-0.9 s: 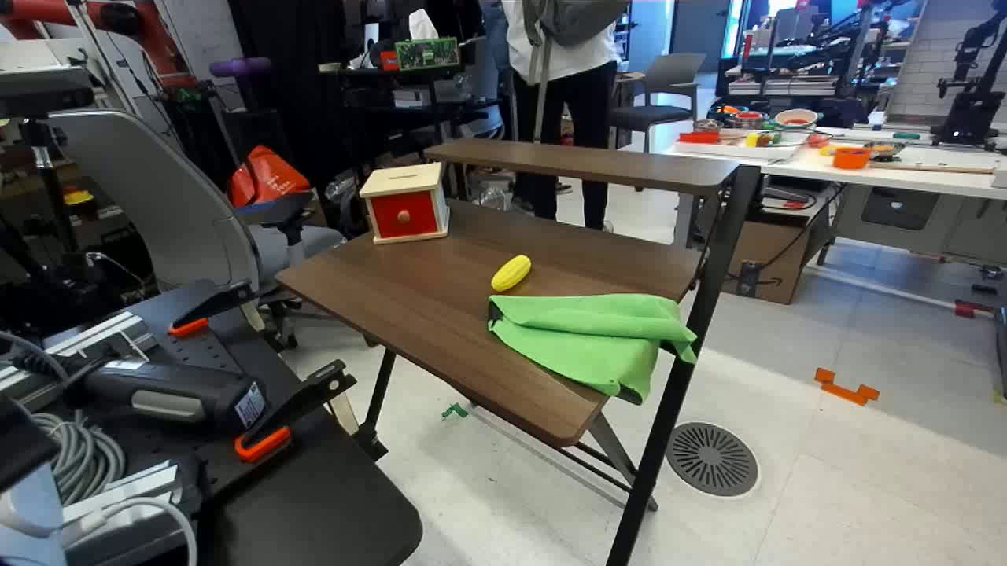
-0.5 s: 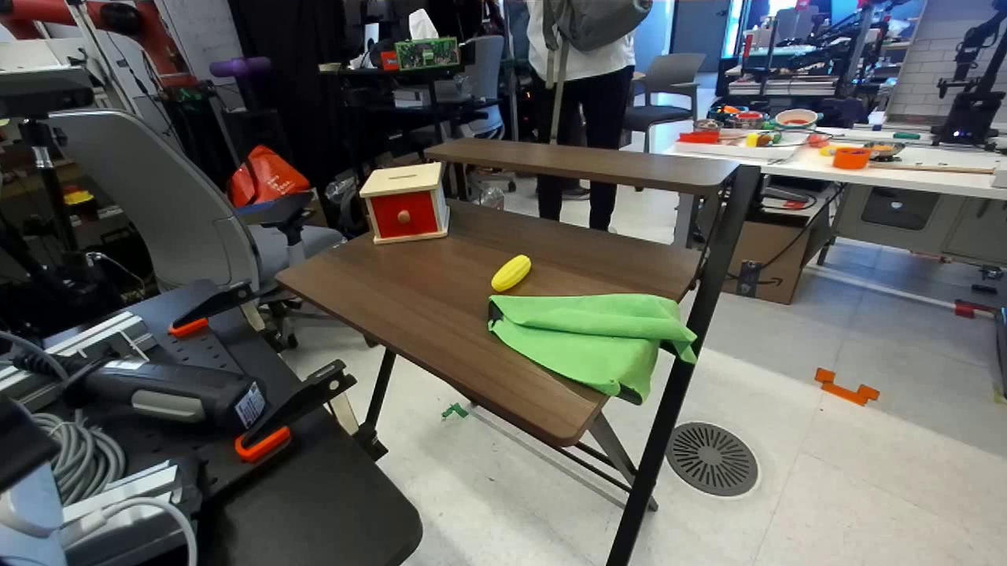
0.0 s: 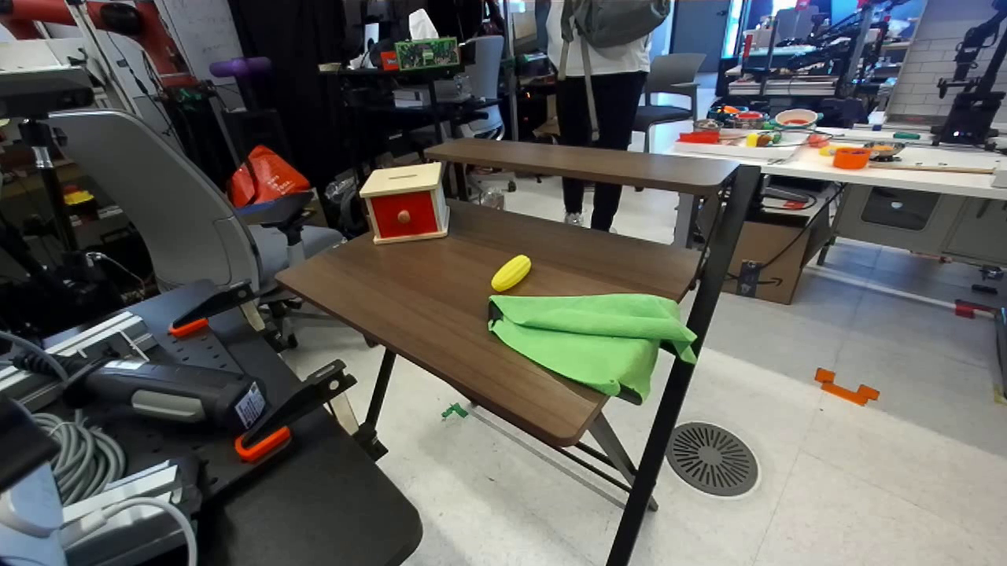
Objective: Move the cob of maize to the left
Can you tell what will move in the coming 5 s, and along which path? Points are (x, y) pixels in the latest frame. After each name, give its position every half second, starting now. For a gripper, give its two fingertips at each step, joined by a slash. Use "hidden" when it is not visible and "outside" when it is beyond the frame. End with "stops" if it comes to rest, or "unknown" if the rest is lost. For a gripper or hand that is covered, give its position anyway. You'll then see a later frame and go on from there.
yellow corn cob: (511, 274) (511, 274) (511, 274) (511, 274) (511, 274) (511, 274) (511, 274) (512, 267) (513, 260) (480, 232) (426, 206)
gripper: outside outside (330, 3)/(281, 19) (416, 133)/(372, 126) (473, 208)/(435, 189) (502, 250)/(469, 228) (510, 275)/(480, 252) (516, 284)/(492, 268) (518, 281)/(508, 274) (508, 239)/(497, 234) (429, 208)/(418, 205)

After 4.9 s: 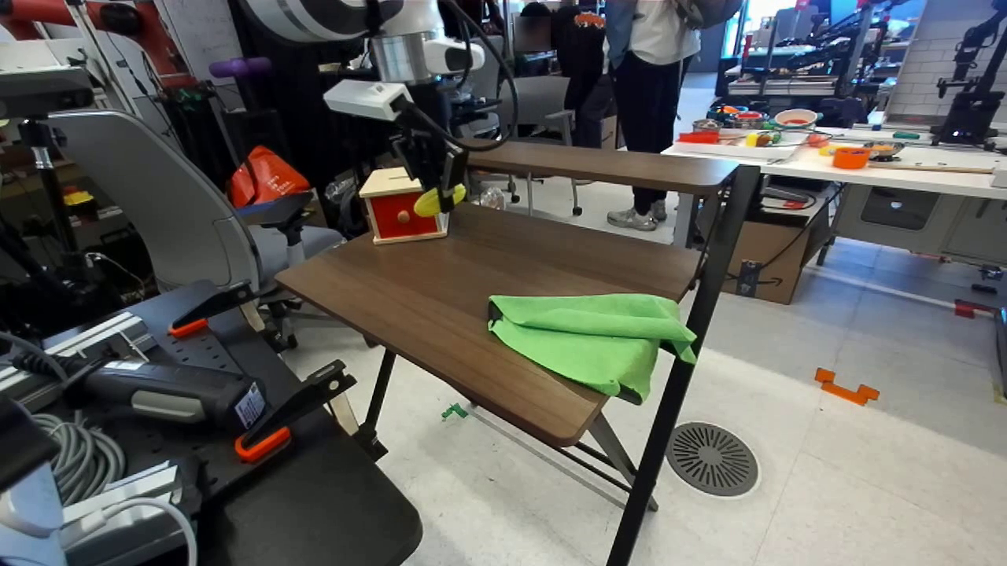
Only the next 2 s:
yellow corn cob: (439, 200) (390, 222) (348, 246) (352, 272) (357, 278)
gripper: (451, 211)/(440, 207) (388, 217)/(377, 214) (355, 256)/(344, 252) (362, 282)/(348, 278) (378, 279)/(344, 269)

